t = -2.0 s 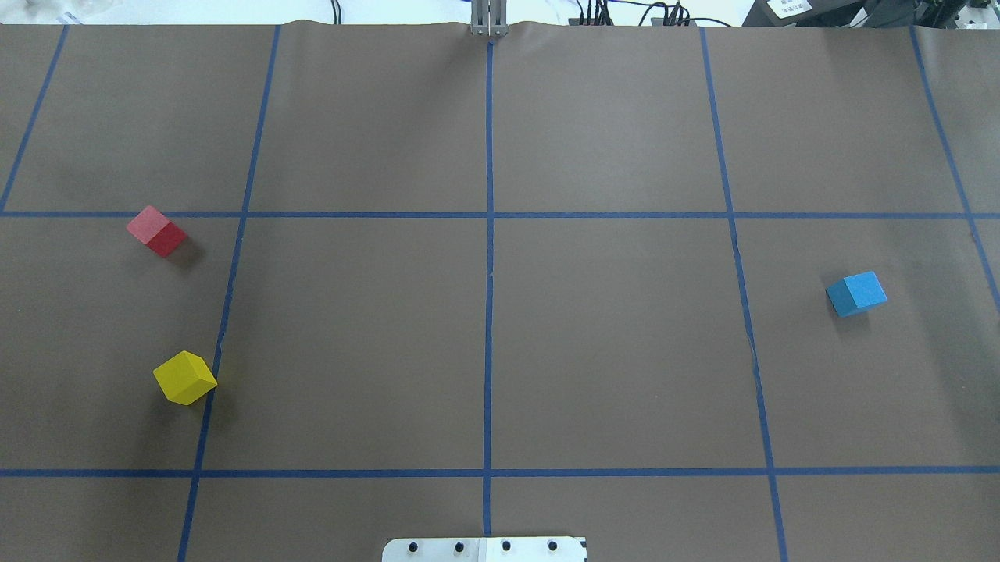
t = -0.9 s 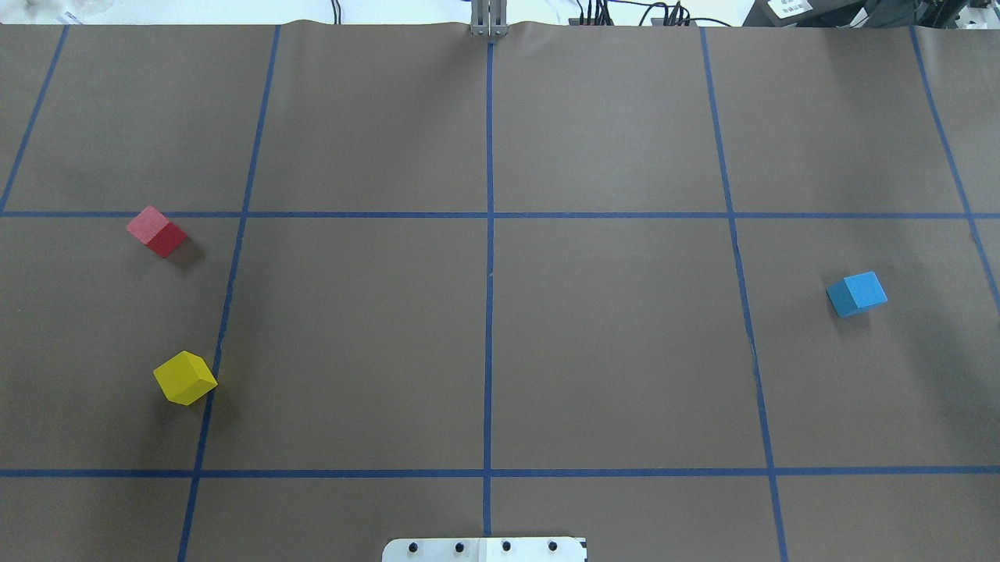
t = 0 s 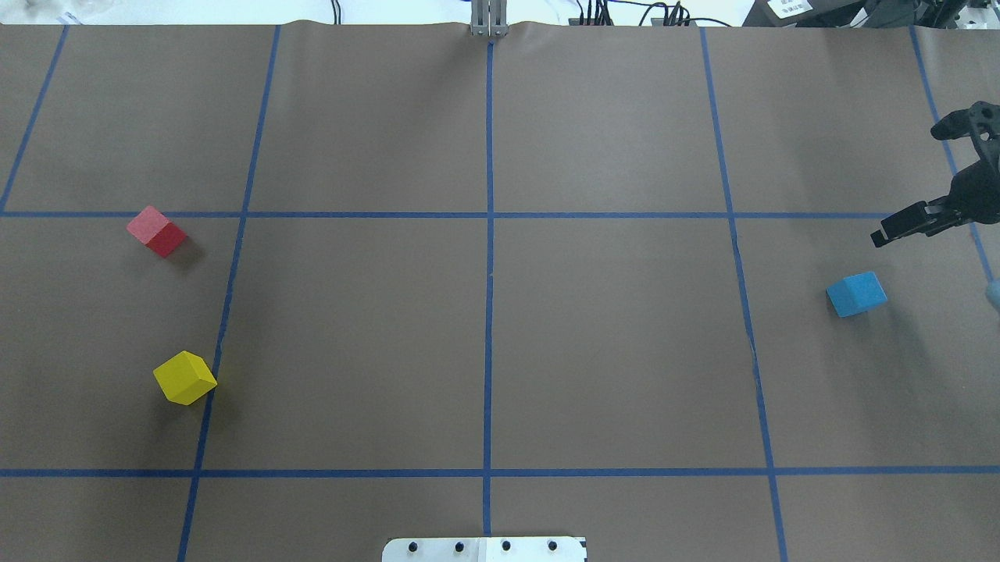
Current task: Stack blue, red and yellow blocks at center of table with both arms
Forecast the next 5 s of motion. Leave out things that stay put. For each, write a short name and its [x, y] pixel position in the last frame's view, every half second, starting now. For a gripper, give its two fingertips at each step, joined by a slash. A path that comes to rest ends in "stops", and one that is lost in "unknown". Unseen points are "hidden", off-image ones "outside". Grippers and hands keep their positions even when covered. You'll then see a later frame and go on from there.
blue block: [856, 293] [856, 293] [856, 293] [856, 293] [857, 290] [828, 254] [741, 237] [627, 242] [513, 246] [494, 254] [492, 259]
robot's right gripper: [878, 239]/[926, 229] [856, 257]/[905, 249] [841, 277]/[890, 266] [840, 296]/[889, 285] [844, 305]/[879, 297] [841, 274]/[870, 269] [680, 222]/[714, 217] [518, 237]/[552, 235] [489, 255]/[522, 254] [477, 261]/[510, 261] [476, 267]/[509, 266]

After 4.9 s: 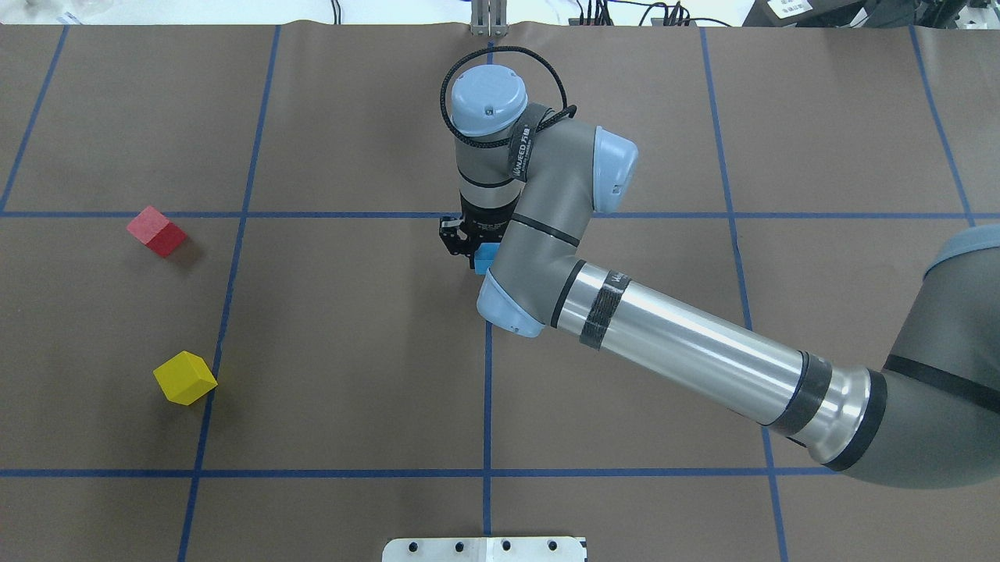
robot's left gripper: outside outside outside outside [76, 220]/[130, 242] [91, 232]/[134, 264] [107, 224]/[150, 253] [122, 214]/[164, 242] [123, 210]/[166, 238] [128, 208]/[171, 235] [135, 211]/[172, 234]
robot's right gripper: [476, 265]/[509, 265] [465, 264]/[513, 265] [458, 240]/[516, 243] [525, 173]/[585, 177] [604, 147]/[662, 145] [686, 144]/[743, 138] [759, 143]/[816, 133] [804, 145]/[860, 134] [829, 145]/[884, 133] [848, 143]/[903, 130] [875, 146]/[930, 132]

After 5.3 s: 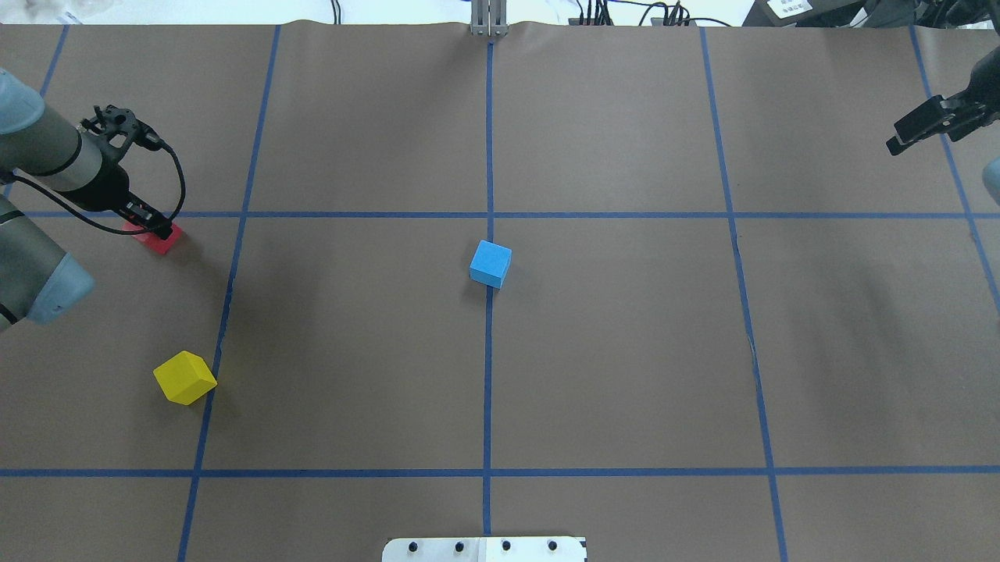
red block: [153, 231] [144, 221] [170, 198] [239, 160] [333, 168] [436, 189] [468, 217] [484, 242] stops
robot's left gripper: [136, 216]/[167, 235] [127, 209]/[154, 223] [135, 193]/[164, 207] [211, 147]/[246, 156] [346, 148]/[383, 150] [429, 184]/[464, 187] [454, 209]/[487, 217] [469, 233]/[502, 243] stops
robot's right gripper: [893, 148]/[949, 135] [946, 151]/outside [979, 162]/outside outside outside outside stops

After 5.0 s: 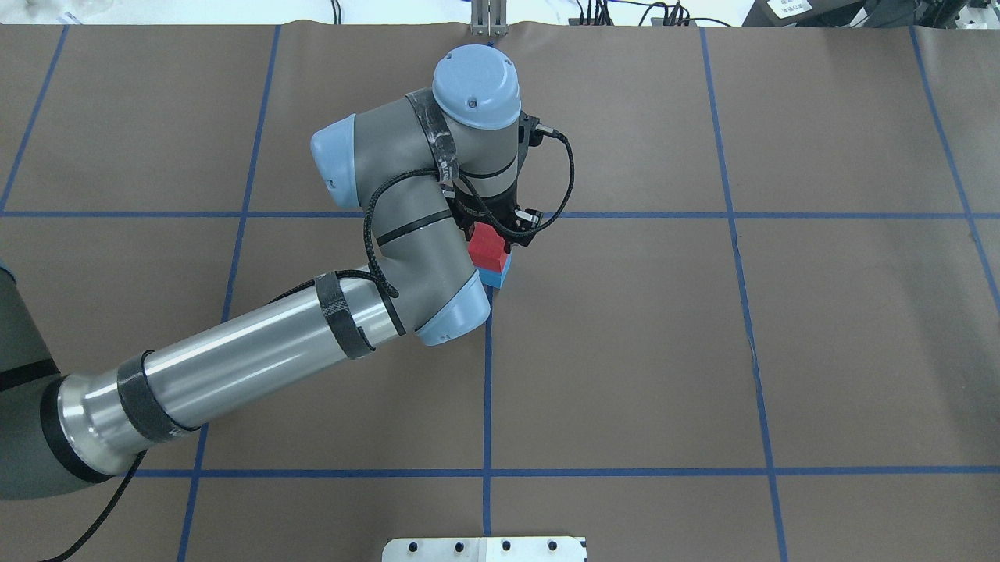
yellow block: hidden hidden hidden hidden [184, 378] [184, 378] [184, 378] [184, 378] [185, 378] [191, 377] [222, 367]
robot's left gripper: [474, 237]/[506, 247] [470, 237]/[526, 256] [462, 207]/[523, 225] [307, 248]/[367, 273] [183, 303]/[233, 334] [163, 318]/[210, 348] [162, 326]/[209, 355] [170, 344]/[216, 374] [170, 355]/[214, 386] [157, 361]/[202, 391] [169, 368]/[199, 386]

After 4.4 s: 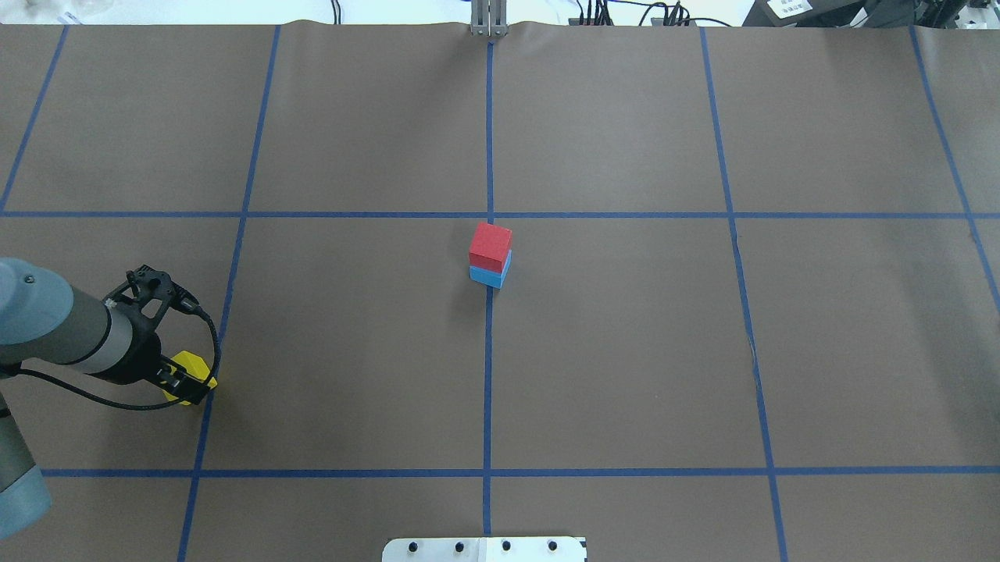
yellow block: [187, 378] [219, 368] [251, 358] [284, 347] [370, 311] [450, 275] [474, 250] [489, 233] stops
robot's left gripper: [159, 360]/[204, 391] [167, 367]/[199, 387] [176, 371]/[206, 388] [268, 339]/[308, 354] [355, 302]/[395, 317] [437, 268]/[476, 280] [459, 244]/[496, 255] [474, 229]/[511, 239] stops

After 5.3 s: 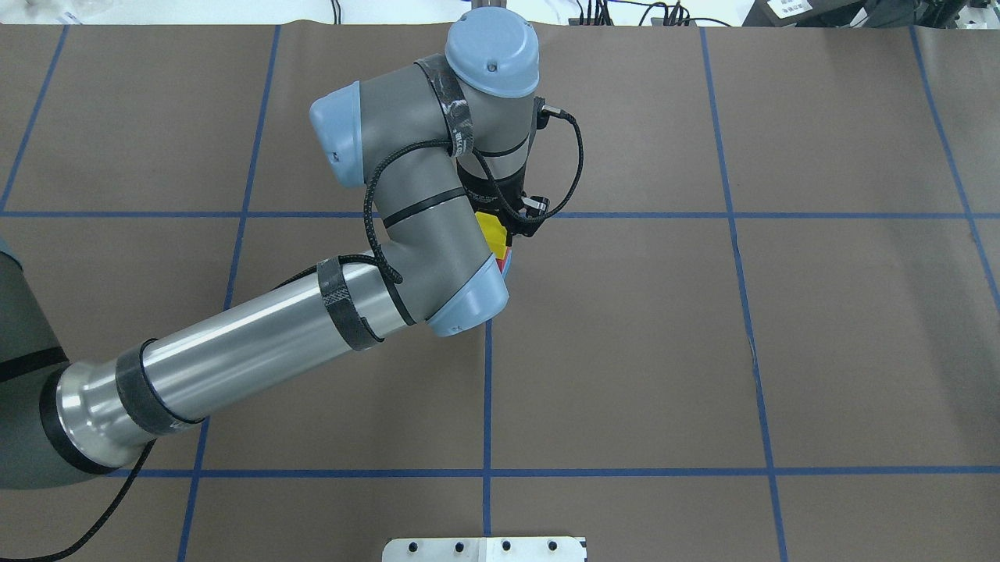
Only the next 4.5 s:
robot's left gripper: [472, 230]/[507, 240] [473, 229]/[508, 239] [472, 230]/[507, 240] [464, 225]/[524, 241] [452, 197]/[516, 213] [229, 178]/[294, 201] outside/[9, 171] outside outside outside

